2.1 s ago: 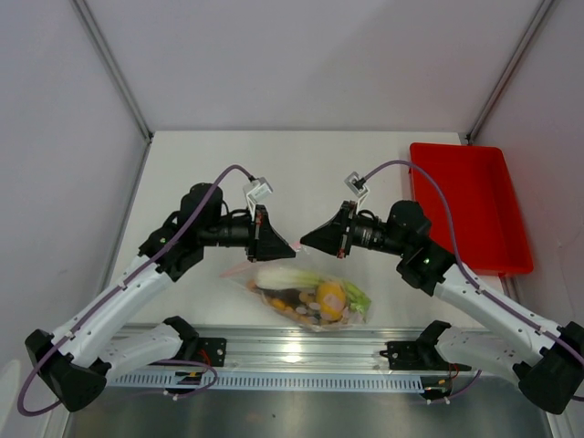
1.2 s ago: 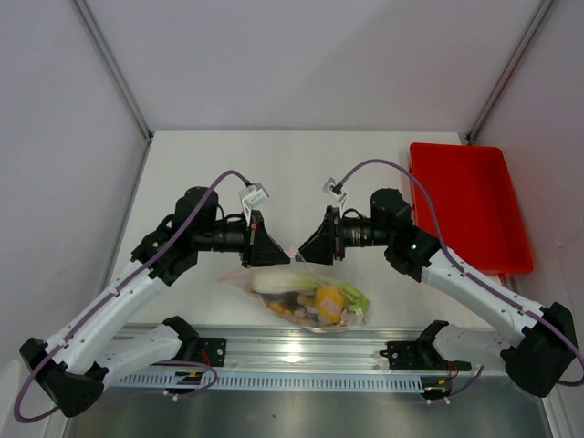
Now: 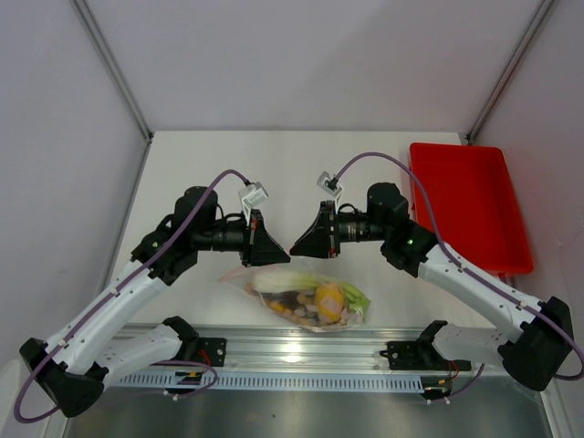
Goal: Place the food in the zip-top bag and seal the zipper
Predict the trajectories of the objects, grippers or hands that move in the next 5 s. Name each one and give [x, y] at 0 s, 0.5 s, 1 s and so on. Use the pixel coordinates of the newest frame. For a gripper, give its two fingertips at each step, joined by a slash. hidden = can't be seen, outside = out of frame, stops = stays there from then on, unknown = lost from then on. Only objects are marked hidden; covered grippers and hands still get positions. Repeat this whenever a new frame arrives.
clear zip-top bag of food: [301, 293] [300, 292] [300, 290] [299, 291] [300, 291] [300, 291] [297, 289] [290, 285] [262, 292] [266, 285] [269, 287]
robot's left gripper: [290, 258]/[290, 258] [288, 258]/[288, 258] [288, 253]/[288, 253] [287, 259]/[287, 260] [287, 261]/[287, 261] [288, 261]/[288, 262] [287, 256]/[287, 256] [278, 259]/[279, 259] [258, 269]/[258, 269] [266, 260]/[266, 260] [269, 259]/[269, 260]
robot's right gripper: [290, 251]/[290, 249] [285, 251]/[285, 251] [294, 240]/[294, 240] [308, 232]/[311, 229] [295, 255]/[296, 245] [286, 256]/[286, 255] [289, 244]/[289, 244] [295, 233]/[295, 233] [307, 231]/[307, 231] [292, 228]/[292, 207] [280, 247]/[277, 233]

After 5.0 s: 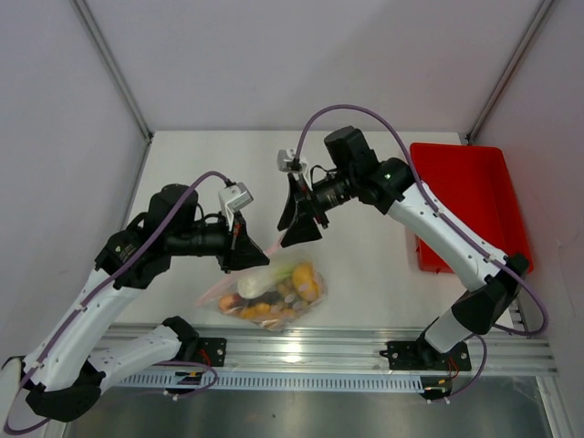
clear zip-top bag of food: [269, 287] [268, 289] [271, 284] [275, 277] [281, 270] [284, 270] [283, 279] [287, 285] [292, 288] [293, 282] [294, 296]
robot's left gripper: [269, 259]/[269, 260] [269, 259]/[269, 260] [263, 259]/[263, 260] [251, 263]/[251, 264] [245, 264]/[245, 265] [241, 267]/[241, 267] [237, 274]/[237, 274] [243, 283]/[243, 284] [253, 294]/[254, 295] [258, 285]/[258, 286] [251, 274]/[251, 275]
robot's right gripper: [281, 245]/[278, 230] [272, 254]/[272, 254] [281, 244]/[281, 244] [300, 227]/[300, 227] [311, 221]/[311, 221] [318, 223]/[318, 223] [319, 246]/[319, 246] [325, 260]/[325, 260] [331, 269]/[331, 269] [335, 259]/[335, 259] [335, 251]/[335, 251]

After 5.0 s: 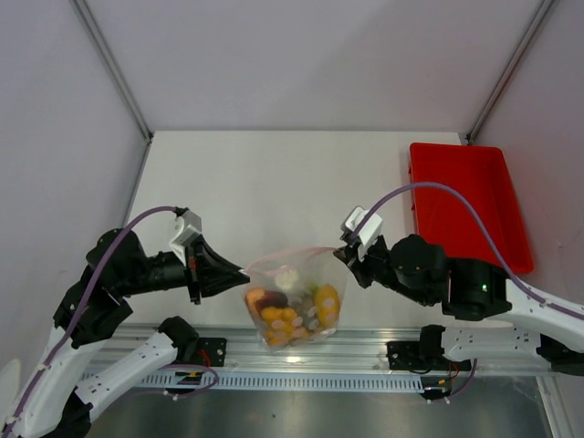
clear zip-top bag of food: [294, 297] [292, 284] [291, 284] [289, 287] [290, 286] [291, 285] [299, 275] [308, 266] [304, 265] [293, 258] [293, 264]
robot's left gripper: [251, 274]/[251, 275] [261, 268]/[261, 268] [262, 265]/[262, 266] [258, 267]/[258, 268] [261, 267]/[261, 267] [260, 266]/[261, 266] [247, 214]/[258, 226] [257, 225]/[275, 254] [278, 260]/[301, 293] [272, 233]/[304, 256] [288, 246]/[288, 246]
robot's right gripper: [335, 251]/[335, 251] [336, 254]/[336, 254] [319, 284]/[334, 251] [306, 268]/[321, 235] [327, 260]/[337, 235] [306, 248]/[306, 247] [301, 249]/[301, 249] [302, 237]/[302, 237] [305, 224]/[305, 224] [300, 225]/[300, 225] [293, 210]/[309, 218]

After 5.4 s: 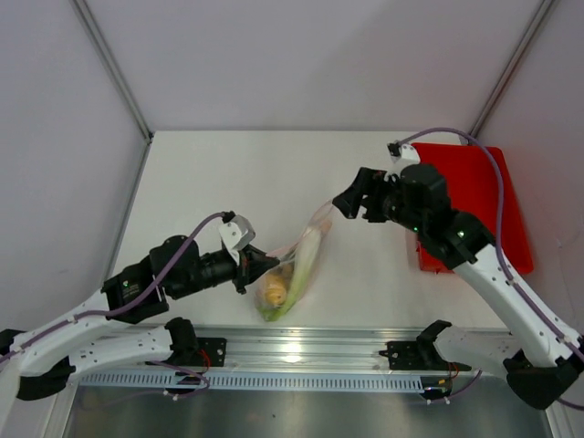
clear zip-top bag of food: [293, 267] [294, 272] [290, 269] [285, 261] [283, 261] [280, 272] [276, 278] [274, 276] [270, 274] [269, 278] [269, 278]
robot's left gripper: [280, 260]/[280, 260] [274, 263]/[274, 263] [268, 261]/[268, 261] [265, 265]/[265, 265] [273, 216]/[284, 256] [294, 228]/[302, 267] [302, 258]/[302, 258] [298, 259]/[298, 259] [290, 244]/[294, 279] [302, 243]/[304, 258] [302, 253]/[302, 253]
robot's right gripper: [334, 201]/[360, 201] [339, 245]/[356, 230] [332, 246]/[343, 229] [329, 235]/[329, 235] [313, 250]/[313, 250] [305, 263]/[305, 263] [305, 267]/[305, 267] [303, 265]/[302, 263] [293, 256]/[293, 256] [291, 263]/[291, 263] [291, 261]/[291, 261]

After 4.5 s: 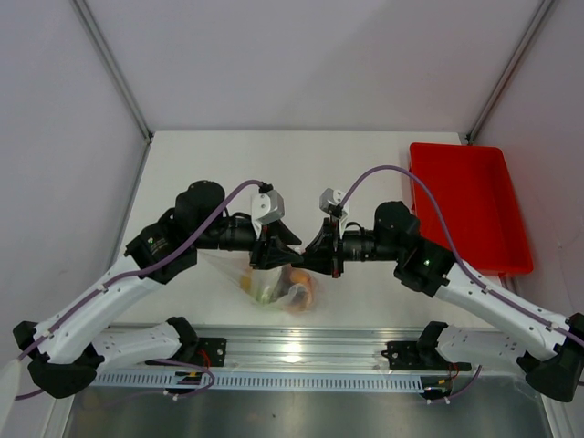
robot's left gripper: [302, 243]/[304, 258] [302, 253]/[302, 253] [299, 248]/[299, 249] [299, 254]/[299, 255] [300, 257]/[300, 257] [300, 256]/[300, 256] [297, 247]/[298, 254] [293, 243]/[296, 257] [292, 252]/[293, 255] [288, 251]/[289, 258] [286, 250]/[288, 259]
robot's right gripper: [291, 263]/[291, 263] [291, 261]/[291, 261] [297, 254]/[297, 254] [288, 267]/[288, 267] [287, 267]/[288, 262] [289, 262]/[289, 262] [285, 256]/[285, 256] stops

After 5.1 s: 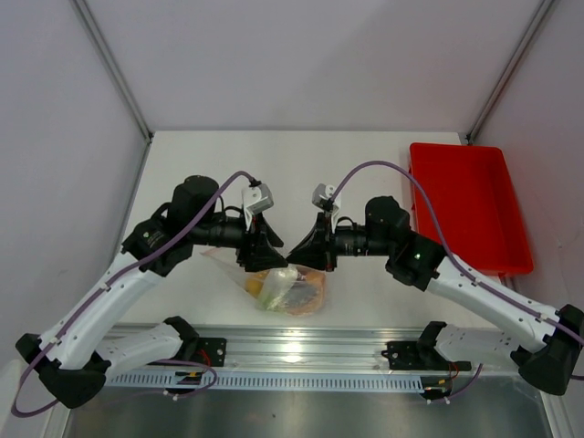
robot's left gripper: [284, 245]/[288, 263] [282, 256]/[282, 256] [281, 253]/[281, 253] [280, 244]/[285, 263] [305, 232]/[306, 241] [308, 240]/[308, 250] [310, 244]/[309, 254] [308, 243]/[308, 243] [304, 239]/[304, 239] [289, 243]/[289, 243] [282, 247]/[282, 247]
robot's right gripper: [287, 258]/[287, 256] [292, 262]/[295, 251] [314, 264]/[315, 259] [307, 254]/[307, 254] [303, 258]/[303, 258] [302, 258]/[302, 258] [301, 257]/[301, 257] [299, 252]/[299, 252] [303, 241]/[303, 241] [307, 237]/[307, 237] [296, 247]/[299, 242]

